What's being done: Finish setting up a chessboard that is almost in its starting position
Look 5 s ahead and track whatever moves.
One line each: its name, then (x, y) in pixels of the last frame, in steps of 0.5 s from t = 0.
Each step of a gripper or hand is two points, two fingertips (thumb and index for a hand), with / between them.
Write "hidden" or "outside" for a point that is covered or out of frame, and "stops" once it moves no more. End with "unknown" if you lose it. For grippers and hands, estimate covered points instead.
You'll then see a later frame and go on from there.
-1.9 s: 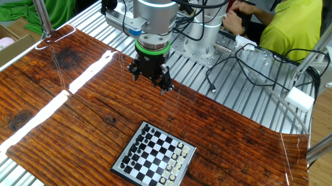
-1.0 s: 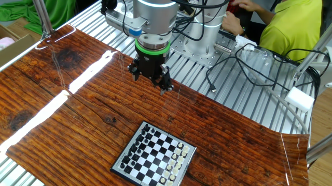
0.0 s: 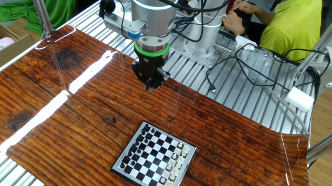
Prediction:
human hand on the right: (239, 10)/(232, 9) (237, 10)/(229, 10) (236, 10)/(228, 9) (236, 9)/(229, 8) (234, 11)/(229, 7) (235, 10)/(230, 7) (237, 9)/(231, 9) (237, 9)/(230, 8) (237, 9)/(228, 7) (237, 10)/(232, 9) (239, 5)/(230, 3)
gripper: (151, 90)/(148, 89) (148, 92)/(148, 92) (145, 96)/(145, 96) (141, 101)/(141, 101) (135, 105)/(135, 105) (129, 109)/(129, 109) (122, 113)/(122, 113) (114, 115)/(114, 115) stops

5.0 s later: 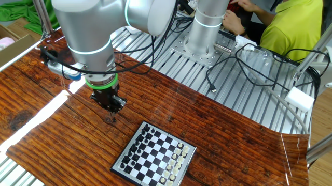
human hand on the right: (239, 5)/(230, 3) (244, 6)/(239, 2) (248, 13)/(243, 14) (245, 15)/(241, 15) (247, 15)/(243, 16) (248, 14)/(244, 17) (248, 14)/(242, 16) (247, 14)/(241, 16) stops

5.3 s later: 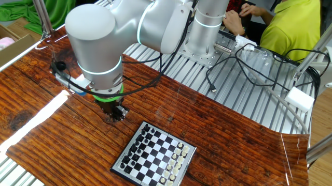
black chess pawn: (114, 120) (114, 120) (114, 120) (114, 120) (114, 120) (114, 120) (114, 120) (116, 118) (123, 115) (133, 116) (141, 122)
human hand on the left: (232, 11)/(226, 13) (232, 11)/(226, 13) (240, 6)/(239, 6) (251, 2)/(256, 0) (259, 1)/(265, 0) outside outside outside outside outside outside
gripper: (118, 120)/(114, 117) (118, 120)/(113, 117) (117, 120)/(112, 117) (117, 121)/(113, 118) (117, 121)/(113, 118) (116, 120)/(114, 119) (116, 120)/(115, 119) (119, 117)/(117, 116) (125, 115)/(124, 115) (135, 114)/(134, 113) (141, 120)/(140, 119)

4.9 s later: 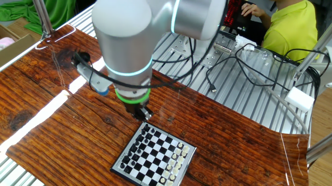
black chess pawn: (140, 120) (146, 128) (147, 134) (146, 138) (145, 141) (145, 142) (145, 143) (144, 145) stops
human hand on the right: (247, 13)/(242, 14) (247, 12)/(241, 14) (249, 14)/(243, 15) (249, 14)/(244, 14) (250, 13)/(245, 12) (250, 13)/(244, 13) (250, 13)/(244, 15) (251, 12)/(245, 12) (252, 9)/(248, 8) stops
gripper: (138, 117)/(137, 116) (145, 125)/(144, 124) (147, 131)/(146, 130) (146, 136)/(145, 135) (146, 138)/(145, 137) (145, 140)/(145, 139) (145, 143)/(144, 141) (145, 145)/(144, 143) (145, 146)/(144, 145) stops

